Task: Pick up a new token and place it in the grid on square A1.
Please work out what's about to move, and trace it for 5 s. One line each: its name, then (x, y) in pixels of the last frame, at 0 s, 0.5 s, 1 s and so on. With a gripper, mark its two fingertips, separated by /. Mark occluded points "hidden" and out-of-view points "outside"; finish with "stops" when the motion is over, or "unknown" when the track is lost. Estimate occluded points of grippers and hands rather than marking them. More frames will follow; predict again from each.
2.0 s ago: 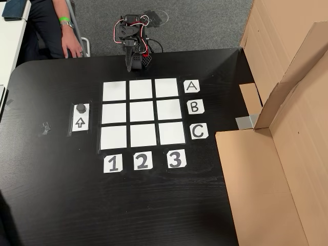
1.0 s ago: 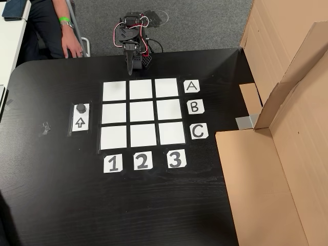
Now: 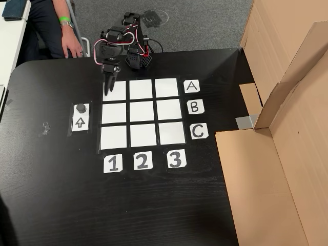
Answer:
black robot gripper: (106, 95)/(111, 92) (85, 102)/(96, 96) (75, 106)/(89, 98) (79, 108)/(90, 99) (86, 107)/(92, 99) (82, 108)/(89, 100) (80, 110)/(86, 101) (78, 112)/(84, 103) (76, 112)/(83, 104) (76, 114)/(83, 104) (76, 116)/(83, 106)

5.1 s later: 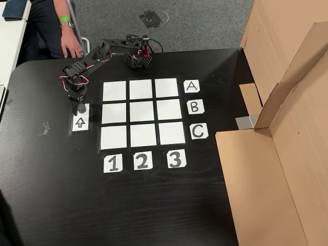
dark gray token: (81, 108) (81, 109) (81, 108) (81, 106) (80, 102) (90, 95) (106, 81) (113, 85) (113, 86) stops
black robot gripper: (75, 116)/(83, 106) (77, 116)/(83, 107) (79, 114)/(83, 107) (80, 111)/(83, 105) (80, 108)/(81, 102) (90, 100)/(92, 95) (107, 87)/(108, 82) (114, 91)/(115, 85) stops

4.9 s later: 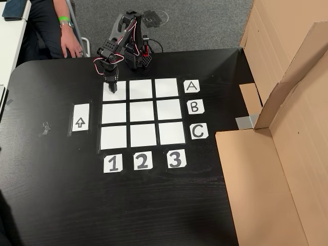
black robot gripper: (114, 93)/(115, 87) (114, 94)/(115, 87) (114, 94)/(115, 87) (114, 94)/(115, 87) (114, 94)/(115, 87) (115, 91)/(116, 85) (123, 80)/(123, 78) (129, 72)/(130, 72) (129, 71)/(130, 72) (128, 70)/(129, 71) (135, 68)/(134, 70)

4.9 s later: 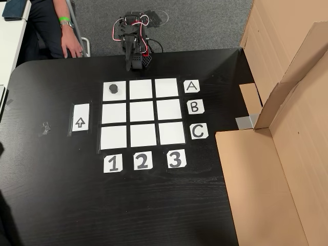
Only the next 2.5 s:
black robot gripper: (128, 70)/(129, 71) (155, 64)/(150, 70) (163, 59)/(157, 66) (160, 55)/(155, 64) stops

